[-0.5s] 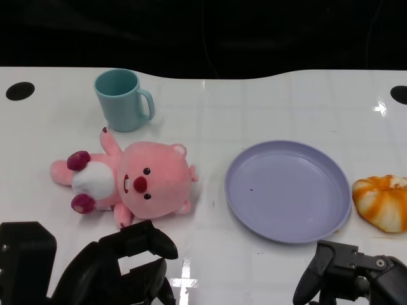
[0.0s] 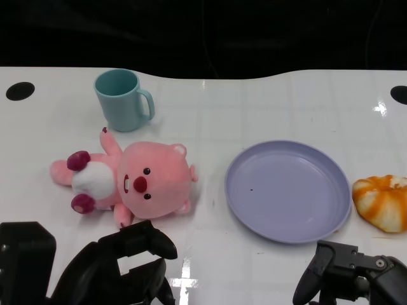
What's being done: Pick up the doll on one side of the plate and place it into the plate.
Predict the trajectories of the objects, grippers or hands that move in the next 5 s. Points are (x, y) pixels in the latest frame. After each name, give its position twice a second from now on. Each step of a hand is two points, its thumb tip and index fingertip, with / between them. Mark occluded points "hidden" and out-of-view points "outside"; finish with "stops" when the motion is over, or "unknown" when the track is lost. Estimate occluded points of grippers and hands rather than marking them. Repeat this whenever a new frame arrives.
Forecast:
left robot hand: (163, 261)/(175, 257) (163, 253)/(174, 244) (163, 245)/(172, 230) (163, 238)/(171, 217) (151, 218)/(158, 163) (133, 202)/(141, 125) (118, 201)/(132, 123) (113, 201)/(126, 134) (109, 202)/(120, 150) (110, 199)/(118, 154) (112, 201)/(120, 157)

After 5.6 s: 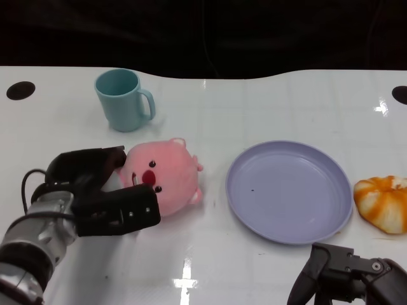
pink plush doll: (132, 182) (138, 164) (167, 145) (247, 141) (284, 150) (288, 171) (280, 184) stops
left robot hand: (115, 206)/(121, 161) (121, 186)/(122, 141) (149, 166)/(151, 118) (226, 160)/(230, 109) (263, 166)/(268, 118) (271, 177)/(280, 128) (271, 178)/(285, 117) (267, 176)/(282, 101) (248, 182)/(264, 105) (216, 193)/(235, 139) (199, 216)/(213, 180)
right robot hand: (306, 304)/(291, 304) (304, 303)/(290, 302) (303, 302)/(289, 302) (299, 304)/(284, 304) (294, 304)/(279, 304) (293, 304)/(278, 304) (296, 304)/(281, 304) (302, 304)/(287, 303) (306, 304)/(292, 303) stops

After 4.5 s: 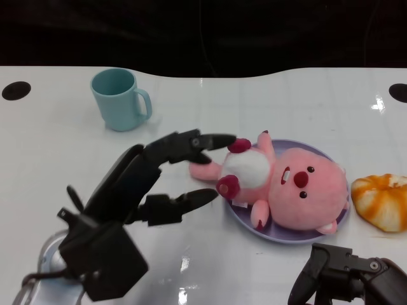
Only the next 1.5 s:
left robot hand: (216, 193)/(235, 139) (199, 216)/(213, 180) (183, 239)/(192, 221) (169, 257)/(175, 254)

